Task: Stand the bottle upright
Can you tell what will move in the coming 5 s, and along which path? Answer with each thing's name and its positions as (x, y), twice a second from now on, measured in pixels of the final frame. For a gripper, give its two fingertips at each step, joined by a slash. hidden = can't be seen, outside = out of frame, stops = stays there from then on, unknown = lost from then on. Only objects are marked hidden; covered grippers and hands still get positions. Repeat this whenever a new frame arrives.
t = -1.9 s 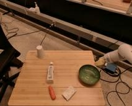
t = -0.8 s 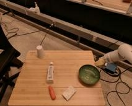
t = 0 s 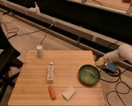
robot's right gripper: (95, 65)/(101, 60) (95, 65)/(101, 60) (92, 62)/(98, 57) (84, 62)/(90, 56) (74, 61)/(80, 55) (70, 60)/(77, 54) (70, 59)/(77, 54) (66, 57)/(74, 54) (60, 57)/(68, 55) (57, 57)/(65, 55) (57, 57)/(65, 55)

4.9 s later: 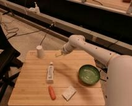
clear bottle with white label: (51, 73) (51, 73) (51, 73) (51, 73) (51, 73) (51, 73) (51, 73) (54, 73) (55, 70) (54, 65) (53, 60)
robot's right gripper: (57, 57)/(65, 55) (53, 59)/(61, 57) (49, 62)/(56, 59) (47, 62)/(55, 59) (48, 62)/(56, 60) (47, 64)/(55, 62) (47, 66)/(55, 64) (50, 67)/(52, 66) (50, 64)/(51, 64) (50, 57)/(51, 56) (51, 52)/(51, 51)

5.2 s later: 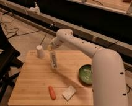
robot's right gripper: (51, 50)/(52, 50) (51, 50)/(52, 49) (52, 50)/(53, 49) (52, 50)/(53, 49) (51, 50)/(53, 49) (49, 52)/(55, 48) (50, 50)/(53, 48) (50, 49)/(50, 49) (50, 49)/(50, 49) (49, 49)/(49, 48) (49, 48)/(49, 48)

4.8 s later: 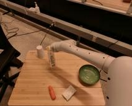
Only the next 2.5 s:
robot's right gripper: (49, 48)/(49, 48) (49, 48)/(50, 48) (48, 49)/(51, 47) (46, 51)/(53, 46) stops

